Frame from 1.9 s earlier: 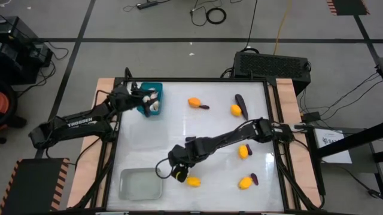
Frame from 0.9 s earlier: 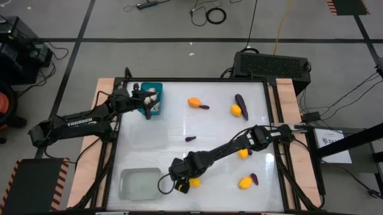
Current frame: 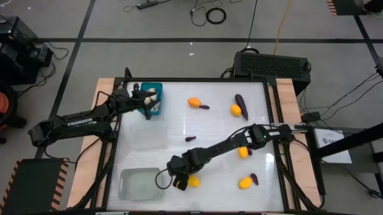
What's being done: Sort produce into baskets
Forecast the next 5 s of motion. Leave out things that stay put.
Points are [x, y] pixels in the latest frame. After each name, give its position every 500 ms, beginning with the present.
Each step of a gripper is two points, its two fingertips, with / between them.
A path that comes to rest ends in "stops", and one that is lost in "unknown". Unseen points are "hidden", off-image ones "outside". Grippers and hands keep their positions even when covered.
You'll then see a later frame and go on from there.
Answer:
robot's left gripper: [157, 93]/[160, 100] [157, 93]/[160, 100] [157, 93]/[160, 100] [157, 93]/[160, 100] [157, 94]/[160, 100] [157, 94]/[160, 100] [157, 94]/[160, 100] [157, 94]/[160, 100] [157, 94]/[160, 100] [157, 94]/[160, 100] [147, 83]/[152, 88]
robot's right gripper: [181, 176]/[183, 171] [180, 170]/[180, 170] [180, 168]/[180, 168] [181, 166]/[183, 164] [183, 171]/[185, 167] [179, 175]/[186, 165] [181, 176]/[189, 166] [183, 176]/[191, 166] [184, 175]/[190, 167] [184, 170]/[186, 166] [166, 132]/[168, 129]

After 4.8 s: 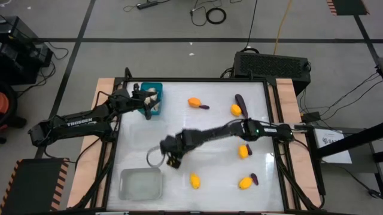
robot's left gripper: [157, 93]/[160, 100] [133, 79]/[140, 82] [129, 78]/[136, 80] [133, 79]/[140, 82] [147, 85]/[152, 90] [158, 91]/[162, 97] [184, 112]/[185, 120] [195, 134]/[195, 142] [193, 137]/[194, 144] [192, 136]/[192, 143] [191, 138]/[191, 141]
robot's right gripper: [176, 150]/[178, 147] [152, 112]/[154, 108] [151, 99]/[153, 96] [151, 104]/[154, 98] [172, 103]/[176, 95] [203, 107]/[205, 98] [218, 121]/[221, 112] [211, 136]/[212, 129] stops

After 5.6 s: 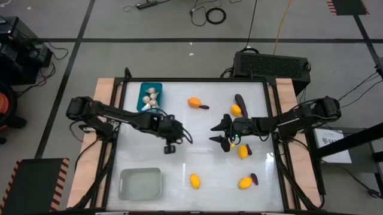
small purple eggplant: [249, 149] [249, 149] [249, 149] [249, 149] [249, 149] hidden hidden hidden hidden hidden [207, 127]
robot's left gripper: [178, 135]/[178, 138] [153, 126]/[154, 129] [152, 131]/[154, 136] [174, 131]/[175, 138] [200, 140]/[199, 147] [202, 133]/[201, 140] [202, 134]/[201, 141] [202, 134]/[201, 141] [201, 134]/[200, 141] [190, 114]/[191, 122] [176, 97]/[179, 103]
robot's right gripper: [209, 138]/[210, 130] [209, 138]/[211, 131] [210, 139]/[211, 131] [210, 139]/[211, 131] [222, 146]/[225, 138] [246, 147]/[251, 139] [251, 156]/[255, 148] [249, 155]/[254, 149] [252, 151]/[253, 149] [248, 137]/[248, 136] [204, 130]/[205, 128]

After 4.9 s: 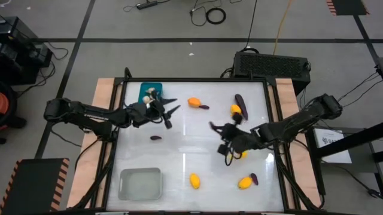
small purple eggplant: [213, 126] [184, 132] [154, 137] [160, 138] [160, 138] [160, 138] [160, 138] hidden hidden hidden hidden
robot's left gripper: [177, 99]/[180, 106] [173, 93]/[177, 98] [167, 91]/[172, 96] [167, 90]/[172, 95] [170, 92]/[174, 97] [181, 123]/[180, 129] [173, 126]/[173, 132] [173, 128]/[174, 134] [173, 126]/[174, 133] stops
robot's right gripper: [213, 129]/[214, 128] [175, 135]/[175, 133] [156, 139]/[157, 138] [159, 140]/[161, 132] [202, 151]/[201, 143] [236, 167]/[237, 158] [257, 185]/[263, 178] [259, 192]/[265, 186] [256, 186]/[261, 180] [255, 183]/[258, 180] [256, 177]/[257, 176]

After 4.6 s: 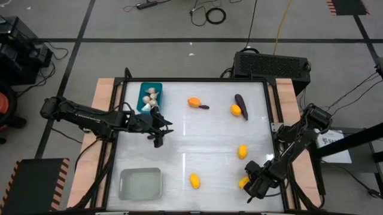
small dark eggplant: [153, 137] [153, 137] [153, 137] [152, 138] [152, 140] [151, 142] [160, 138] [162, 136] [162, 136] [162, 136] [154, 142]
small purple eggplant: hidden hidden hidden hidden hidden hidden hidden [175, 137] [175, 137] [175, 137] [168, 142]
small purple eggplant: hidden hidden [223, 158] [199, 150] [176, 143] [152, 135] [164, 130] [167, 128] [167, 128] [167, 128] [159, 134]
clear plastic container: [151, 139] [151, 139] [151, 139] [152, 138] [154, 136] [156, 134] [165, 129] [167, 128] [167, 128] [167, 128] [159, 135]
robot's left gripper: [173, 124]/[174, 130] [173, 124]/[174, 130] [172, 122]/[174, 128] [159, 106]/[162, 112] [151, 102]/[155, 107] [151, 101]/[154, 106] [151, 102]/[155, 108] [154, 105]/[157, 110] [165, 115]/[167, 121] [152, 124]/[155, 129] [143, 134]/[146, 139]
robot's right gripper: [255, 182]/[257, 180] [256, 174]/[256, 173] [224, 162]/[224, 161] [180, 137]/[180, 137] [157, 142]/[157, 141] [156, 141]/[157, 137] [167, 135]/[168, 130] [198, 114]/[200, 109] [198, 128]/[201, 124] [196, 139]/[198, 134] [197, 142]/[198, 137]

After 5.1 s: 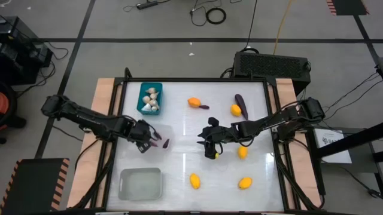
small dark eggplant: [153, 144] [148, 148] [148, 148] [147, 149] [147, 149] [147, 149] [147, 149] [147, 149] [147, 149] [145, 149] [143, 149]
small purple eggplant: [157, 136] [151, 140] hidden hidden [150, 140] [150, 140] [150, 140] [150, 140] [150, 140] [148, 140] [146, 140]
long dark eggplant: [242, 106] [242, 106] [242, 106] [242, 106] [242, 106] [242, 106] [242, 106] [241, 100] [200, 109] [178, 121] [155, 132]
clear plastic container: [157, 136] [150, 139] [150, 139] [150, 139] [150, 139] [150, 139] [150, 139] [150, 139] [150, 139] [148, 139] [146, 140]
robot's left gripper: [142, 137]/[145, 141] [135, 143]/[139, 147] [142, 141]/[146, 145] [176, 126]/[177, 133] [178, 125]/[178, 132] [178, 128]/[177, 136] [177, 129]/[176, 136] [164, 122]/[165, 129] [149, 106]/[153, 111] [141, 99]/[146, 103] [139, 99]/[144, 103]
robot's right gripper: [197, 142]/[198, 137] [197, 142]/[198, 137] [197, 142]/[198, 136] [210, 118]/[213, 113] [227, 101]/[233, 97] [231, 98]/[242, 95] [234, 103]/[242, 99] [232, 93]/[237, 91] [191, 100]/[195, 97] [157, 126]/[159, 120] [140, 135]/[142, 127]

